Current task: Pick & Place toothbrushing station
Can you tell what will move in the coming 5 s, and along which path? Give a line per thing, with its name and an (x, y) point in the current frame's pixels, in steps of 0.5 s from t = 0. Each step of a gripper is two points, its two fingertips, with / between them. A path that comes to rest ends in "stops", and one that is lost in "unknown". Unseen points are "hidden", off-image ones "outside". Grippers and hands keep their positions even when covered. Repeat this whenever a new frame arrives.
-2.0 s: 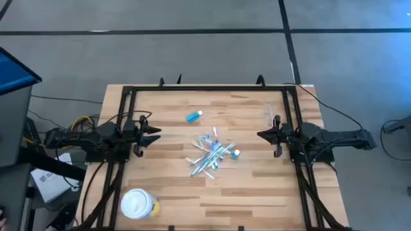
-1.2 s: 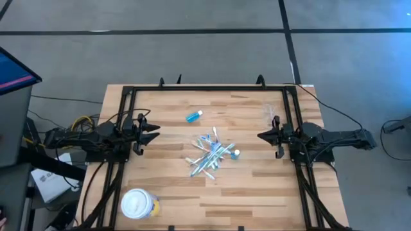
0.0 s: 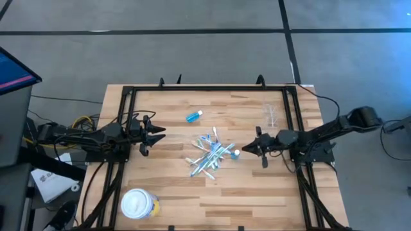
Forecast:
small blue mouthwash bottle: (235, 155) (235, 155) (235, 155) (235, 155) (237, 151) (239, 146) (243, 141) (253, 130) (263, 119) (270, 111) (273, 109)
robot's right gripper: (241, 150)/(241, 149) (234, 157)/(233, 149) (235, 157)/(234, 147) (234, 157)/(233, 148) (234, 154)/(233, 151) (235, 152)/(234, 148) (242, 138)/(243, 135) (253, 125)/(254, 123) (264, 114)/(267, 111) (271, 106)/(274, 104) (273, 104)/(276, 103)

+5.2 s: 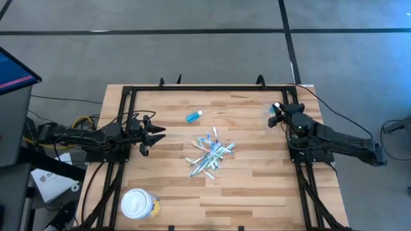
small blue mouthwash bottle: (274, 108) (273, 109) (272, 109) (271, 109) (270, 109) (268, 111) (267, 113) hidden hidden hidden (266, 114)
robot's right gripper: (274, 105)/(277, 103) (272, 106)/(275, 104) (271, 106)/(274, 105) (271, 105)/(274, 104) (268, 106)/(271, 105) (267, 107)/(270, 105) (266, 107)/(270, 105) (266, 105)/(270, 104) (257, 108)/(260, 105) (248, 127)/(250, 123) (242, 137)/(243, 133)

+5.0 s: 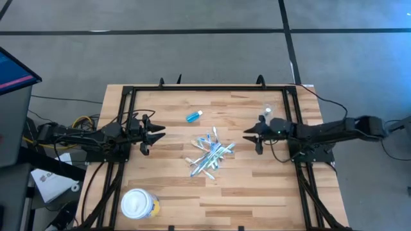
robot's right gripper: (242, 137)/(243, 133) (236, 144)/(236, 139) (232, 144)/(232, 139) (232, 144)/(232, 141) (233, 144)/(233, 144) (235, 139)/(235, 139) (239, 139)/(239, 139) (237, 143)/(237, 139) (237, 143)/(237, 134) (237, 144)/(237, 137) (234, 146)/(234, 139)

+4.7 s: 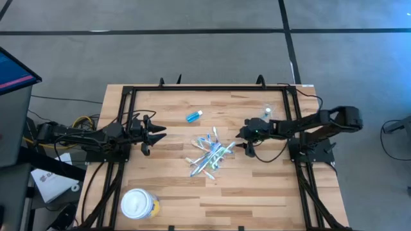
wrapped green toothbrush: (223, 154) (222, 154) (223, 153) (225, 148) (230, 140) (239, 130) (250, 116) (259, 105) hidden (274, 99) (273, 100)
robot's right gripper: (235, 145)/(235, 137) (234, 146)/(234, 140) (234, 143)/(234, 143) (235, 136)/(235, 136) (242, 125)/(242, 125) (248, 116)/(248, 116) (258, 105)/(258, 105) (271, 95)/(271, 95) (283, 86)/(283, 86) (288, 84)/(288, 84) (286, 87)/(286, 87)

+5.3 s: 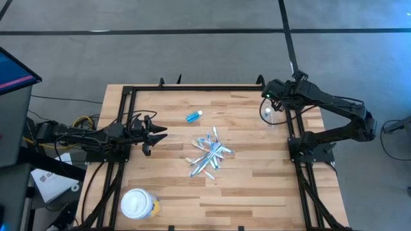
robot's right gripper: (288, 85)/(288, 85) (287, 87)/(287, 87) (282, 88)/(282, 88) (277, 89)/(277, 89) (275, 92)/(275, 92) (274, 92)/(274, 92) (274, 92)/(278, 87) (274, 90)/(279, 85) (257, 101)/(260, 96) (244, 123)/(244, 118) (236, 140)/(235, 135)

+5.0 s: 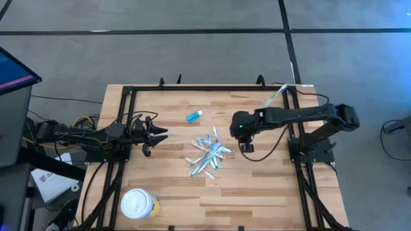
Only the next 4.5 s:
robot's right gripper: (236, 140)/(235, 135) (230, 146)/(229, 141) (226, 148)/(225, 143) (224, 149)/(223, 145) (226, 150)/(225, 146) (227, 151)/(227, 149) (230, 148)/(230, 148) (231, 143)/(231, 143) (236, 138)/(236, 138) (241, 130)/(241, 130)

